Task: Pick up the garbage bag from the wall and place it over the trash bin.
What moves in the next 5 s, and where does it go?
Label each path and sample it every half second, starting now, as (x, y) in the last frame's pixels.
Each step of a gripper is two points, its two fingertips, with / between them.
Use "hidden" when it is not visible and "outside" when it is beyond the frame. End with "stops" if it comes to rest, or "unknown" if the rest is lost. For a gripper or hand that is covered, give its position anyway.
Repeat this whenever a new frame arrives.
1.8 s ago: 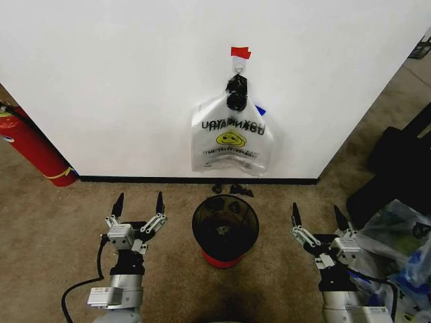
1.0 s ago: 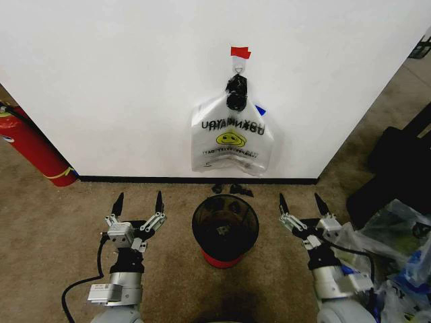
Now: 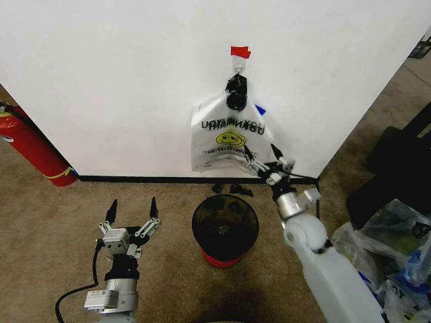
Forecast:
translucent smiley garbage bag with blue handles: (232, 135) (232, 135) (232, 135) (230, 133) (228, 133) (230, 135) (233, 137) (242, 139) (254, 147) (262, 156) (269, 161)
robot's right gripper: (272, 146)/(249, 148) (249, 121)/(229, 120) (243, 108)/(225, 103) (235, 104)/(224, 100) (233, 102)/(232, 102) (238, 108)/(238, 108) (241, 134)/(241, 134) (250, 152)/(250, 152) (272, 181)/(272, 181) (287, 196)/(286, 196) (301, 220)/(301, 221)

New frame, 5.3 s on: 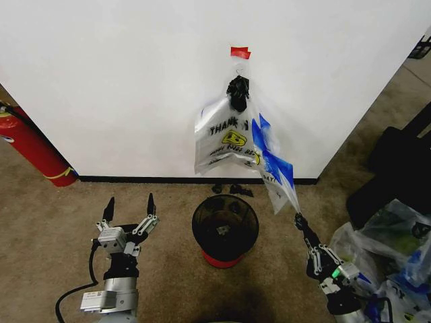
translucent smiley garbage bag with blue handles: (272, 162) (273, 163) (267, 153) (260, 153) (260, 152) (262, 152) (260, 151) (259, 151) (254, 150) (247, 149) (240, 148)
robot's left gripper: (114, 198)/(150, 194) (116, 200)/(151, 196) (144, 184)/(175, 182) (196, 168)/(224, 171) (226, 158)/(254, 156) (240, 157)/(268, 157) (243, 154)/(257, 154) (241, 154)/(241, 154) (230, 149)/(230, 149) (237, 154)/(237, 154) (231, 152)/(231, 152)
robot's right gripper: (305, 227)/(305, 227) (306, 233)/(306, 233) (294, 199)/(294, 199) (283, 197)/(282, 197) (289, 197)/(289, 197) (296, 196)/(296, 196) (297, 196)/(297, 196) (295, 195)/(295, 195) (298, 206)/(294, 208) (304, 179)/(286, 185) (277, 159)/(260, 168)

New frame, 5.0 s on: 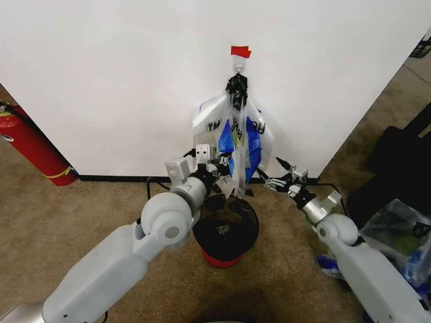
translucent smiley garbage bag with blue handles: (239, 148) (236, 148) (233, 149) (231, 149) (231, 148) (231, 148) (230, 148) (229, 148) (226, 147) (224, 147) (223, 150)
robot's left gripper: (231, 152)/(231, 152) (229, 151)/(229, 151) (229, 150)/(229, 150) (227, 149)/(227, 149) (226, 148)/(226, 148) (225, 148)/(225, 148) (221, 149)/(221, 149) (222, 148)/(222, 148) (223, 148)/(223, 148) (221, 148)/(221, 148) (217, 151)/(217, 151)
robot's right gripper: (277, 159)/(259, 168) (257, 147)/(247, 153) (250, 149)/(248, 150) (251, 150)/(251, 150) (258, 157)/(255, 159) (251, 153)/(242, 157) (243, 160)/(241, 161) (249, 156)/(246, 158) (246, 152)/(237, 156) (235, 154)/(234, 154) (237, 149)/(237, 149)

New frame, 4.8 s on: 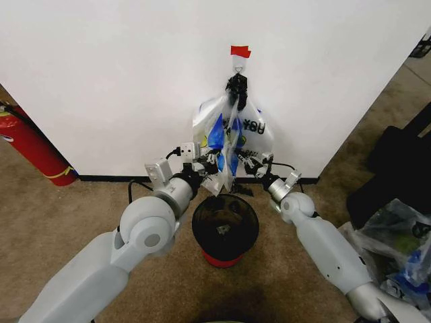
translucent smiley garbage bag with blue handles: (224, 147) (222, 155) (229, 161) (227, 167) (227, 173) (228, 179) (228, 187) (230, 196) (229, 205) (227, 212) (225, 217)
robot's left gripper: (221, 148)/(221, 148) (212, 160)/(212, 160) (210, 170)/(211, 170) (205, 182)/(206, 182) (198, 191)/(198, 191) (177, 183)/(177, 183) (190, 179)/(190, 179) (194, 192)/(194, 192) (193, 205)/(193, 205) (187, 215)/(187, 215) (183, 223)/(184, 223)
robot's right gripper: (236, 150)/(236, 150) (245, 156)/(245, 156) (259, 171)/(259, 171) (260, 185)/(260, 185) (268, 197)/(268, 197) (275, 182)/(275, 182) (273, 185)/(273, 185) (272, 197)/(272, 198) (262, 209)/(262, 209) (269, 225)/(269, 225) (274, 223)/(274, 223)

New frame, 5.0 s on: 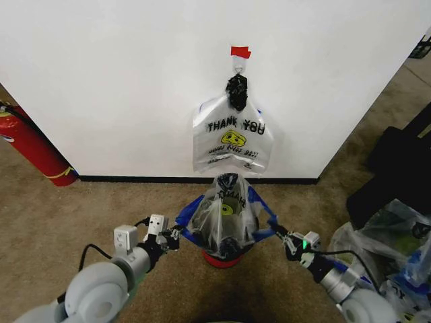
translucent smiley garbage bag with blue handles: (225, 217) (224, 227) (225, 240) (228, 247) (229, 247) stops
robot's left gripper: (183, 223)/(184, 223) (176, 239)/(176, 239) (175, 254)/(175, 254) (171, 266)/(171, 266) (179, 252)/(179, 252) (175, 247)/(184, 249) (158, 257)/(184, 263) (129, 276)/(161, 280) (169, 196)/(197, 204) (201, 181)/(222, 192) (209, 192)/(224, 204)
robot's right gripper: (274, 223)/(274, 223) (275, 237)/(275, 237) (278, 250)/(278, 250) (283, 251)/(283, 251) (277, 238)/(277, 238) (282, 236)/(281, 237) (290, 236)/(278, 246) (303, 232)/(283, 250) (315, 212)/(286, 221) (351, 227)/(318, 230) (366, 235)/(331, 234)

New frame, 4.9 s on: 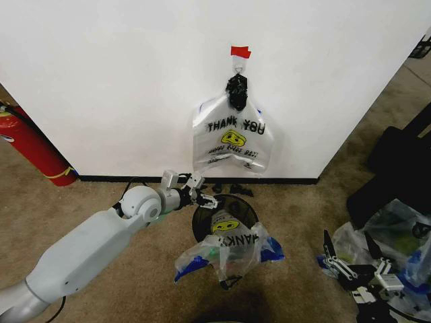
translucent smiley garbage bag with blue handles: (230, 249) (237, 245) (243, 240) (243, 236) (234, 233) (228, 232) (229, 235) (229, 237) stops
black mesh trash bin with red base: (226, 230) (226, 229) (227, 228) (223, 229) (213, 232) (206, 234) (207, 236) stops
robot's left gripper: (208, 188)/(225, 199) (213, 197)/(222, 205) (217, 197)/(218, 197) (205, 194)/(205, 194) (183, 203)/(184, 203) (184, 212)/(185, 212) (185, 219)/(188, 219) (167, 212)/(183, 211) (156, 189)/(185, 194) (160, 186)/(189, 193) (165, 188)/(194, 196)
robot's right gripper: (364, 234)/(329, 234) (368, 234)/(333, 232) (362, 232)/(329, 232) (355, 228)/(323, 228) (351, 224)/(320, 223) (345, 222)/(316, 220) (342, 224)/(314, 222) (315, 225)/(297, 226) (273, 231)/(263, 236) (253, 232)/(244, 240) (239, 212)/(230, 221)

